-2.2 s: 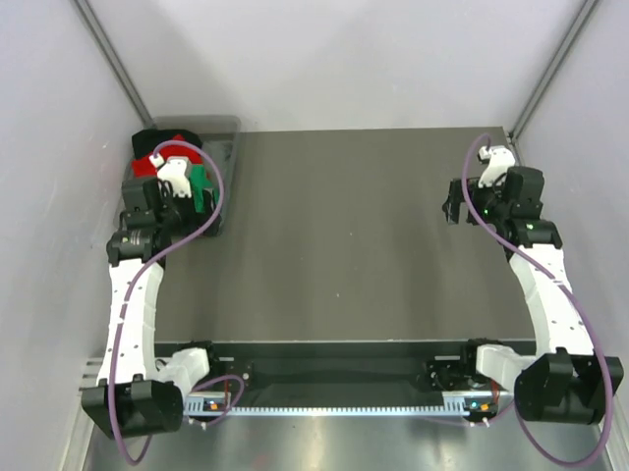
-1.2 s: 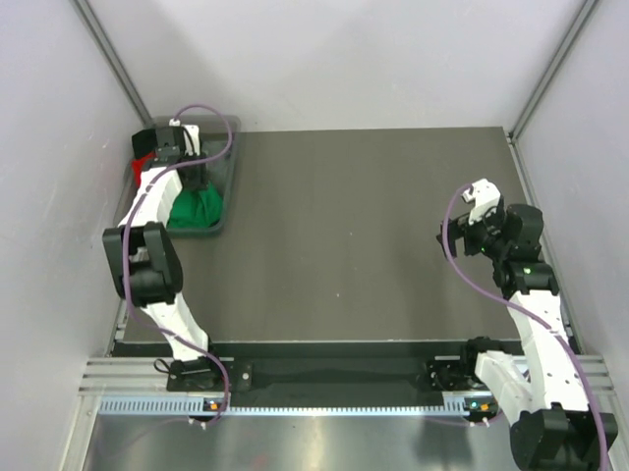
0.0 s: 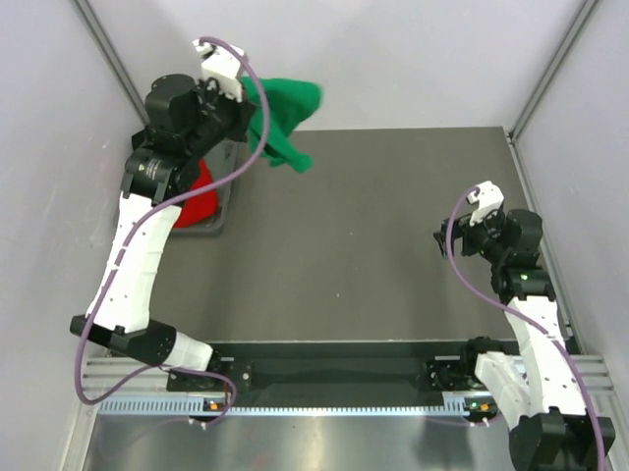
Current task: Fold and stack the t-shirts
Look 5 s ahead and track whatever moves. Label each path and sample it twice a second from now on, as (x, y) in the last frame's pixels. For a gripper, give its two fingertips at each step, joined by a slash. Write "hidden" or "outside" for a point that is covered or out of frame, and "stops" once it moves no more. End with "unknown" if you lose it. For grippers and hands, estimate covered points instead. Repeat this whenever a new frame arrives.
green t-shirt: (276, 118) (351, 196) (360, 217) (360, 218) (360, 218) (363, 218) (370, 217) (393, 236) (398, 249) stops
robot's left gripper: (255, 106)/(255, 106) (353, 183)/(353, 183) (321, 151)/(337, 161) (246, 182)/(269, 191) (237, 193)/(259, 200) (238, 194)/(259, 200) (248, 194)/(269, 200) (321, 171)/(336, 179) (339, 256)/(349, 267) (361, 275)/(370, 288) (368, 277)/(369, 277)
robot's right gripper: (435, 232)/(467, 219) (431, 243)/(461, 224) (402, 258)/(420, 234) (379, 248)/(389, 234) (362, 247)/(369, 231) (371, 229)/(374, 224) (390, 195)/(391, 194) (460, 194)/(460, 194) (460, 207)/(461, 206) stops

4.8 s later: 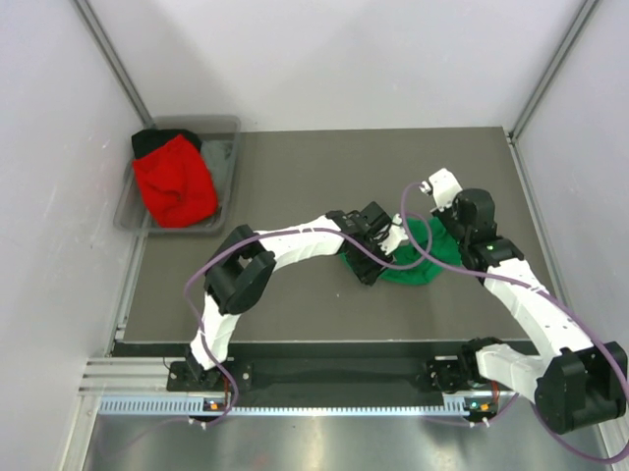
green t-shirt: (398, 249) (404, 252) (355, 229) (364, 257) (366, 241) (372, 243) stops
robot's left gripper: (364, 272)/(372, 285) (348, 271)/(348, 271) (276, 199)/(276, 199) (275, 239)/(275, 239) (286, 184)/(294, 192) (273, 222)/(283, 233) (286, 243)/(294, 253) (281, 242)/(289, 252) (286, 239)/(287, 240) (288, 239)/(288, 239) (282, 214)/(282, 214)
robot's right gripper: (458, 210)/(458, 210) (462, 210)/(463, 210) (484, 174)/(485, 173) (456, 226)/(456, 225) (466, 205)/(466, 205) (461, 207)/(461, 207) (460, 207)/(461, 207) (459, 209)/(459, 209) (459, 210)/(459, 210) (459, 210)/(459, 210) (457, 218)/(474, 212)

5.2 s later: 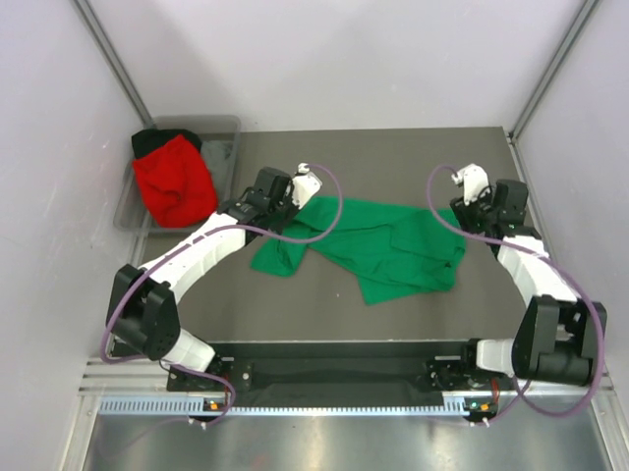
green t-shirt: (374, 244) (374, 244) (374, 244) (374, 244) (374, 244) (383, 236) (397, 218) (403, 214) (390, 238) (376, 221) (385, 214)
robot's left gripper: (283, 217)/(283, 217) (284, 218)/(284, 218) (283, 219)/(283, 219) (282, 221)/(282, 221) (281, 222)/(281, 222) (268, 195)/(268, 195) (232, 152)/(232, 152) (193, 135)/(193, 135) (242, 177)/(242, 177) (247, 154)/(247, 154) (191, 148)/(191, 148)
robot's right gripper: (460, 218)/(475, 210) (445, 257)/(454, 249) (444, 259)/(453, 251) (447, 259)/(451, 255) (453, 248)/(453, 248) (485, 190)/(485, 190) (574, 145)/(574, 145) outside (555, 147)/(556, 147) (541, 138)/(541, 138) (621, 171)/(622, 171)

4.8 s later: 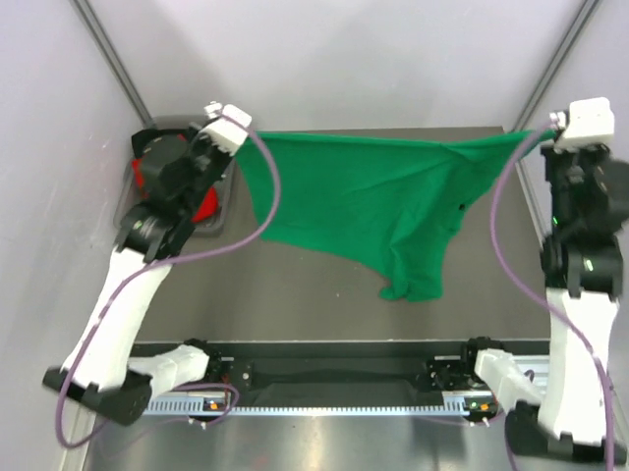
green t-shirt: (379, 197) (391, 234) (382, 283) (367, 272) (370, 240) (369, 235) (369, 234) (369, 238) (369, 245) (369, 250) (369, 252)
robot's left gripper: (219, 133)/(219, 133) (156, 151)/(156, 151) (216, 166)/(216, 166) (250, 188)/(250, 188) (255, 160)/(255, 160) (267, 133)/(267, 133) (272, 133)/(272, 133) (266, 150)/(266, 150) (260, 158)/(260, 158) (257, 180)/(257, 180) (256, 193)/(256, 193)
robot's right gripper: (574, 131)/(574, 131) outside (554, 143)/(554, 143) (486, 179)/(486, 179) (476, 147)/(476, 147) (471, 145)/(471, 145) (473, 150)/(473, 150) (472, 155)/(473, 155) (469, 186)/(470, 186) (466, 207)/(466, 207) (462, 214)/(462, 214)

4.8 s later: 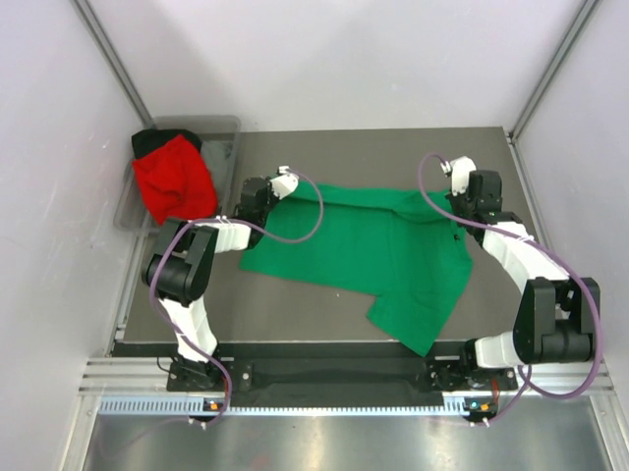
robot's left gripper: (257, 190)/(257, 190) (256, 194)/(256, 194) (256, 196)/(256, 196) (242, 186)/(253, 194) (241, 204)/(253, 212) (253, 201)/(265, 211) (260, 177)/(274, 186) (256, 175)/(271, 182) stops
robot's right gripper: (463, 212)/(463, 212) (460, 216)/(461, 216) (460, 216)/(460, 216) (460, 211)/(470, 208) (440, 265)/(448, 253) (433, 271)/(438, 258) (441, 216)/(453, 209) (459, 191)/(472, 188) (465, 184)/(475, 184) (457, 194)/(466, 194) (458, 200)/(460, 200)

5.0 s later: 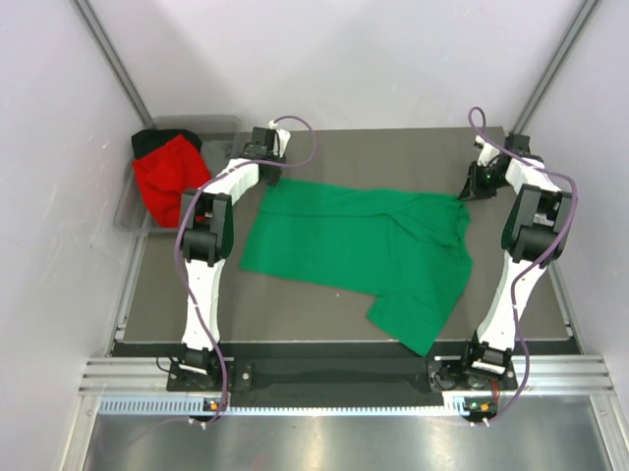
green t-shirt: (369, 252) (369, 252) (369, 252) (369, 252) (369, 252) (370, 238) (371, 232) stops
robot's left gripper: (257, 175)/(271, 181) (263, 176)/(271, 179) (261, 177)/(273, 181) (267, 182)/(275, 184) (273, 182)/(273, 182) (271, 169)/(271, 169) (266, 165)/(272, 166) (267, 173)/(280, 180) (244, 225)/(259, 234) (237, 226)/(251, 233) (241, 227)/(252, 231)
robot's right gripper: (458, 200)/(460, 200) (459, 200)/(459, 200) (459, 200)/(459, 200) (458, 200)/(458, 200) (458, 199)/(458, 199) (459, 183)/(459, 183) (458, 178)/(466, 178) (466, 182)/(479, 176) (428, 294)/(431, 280) (431, 323)/(431, 309) (419, 291)/(420, 280)

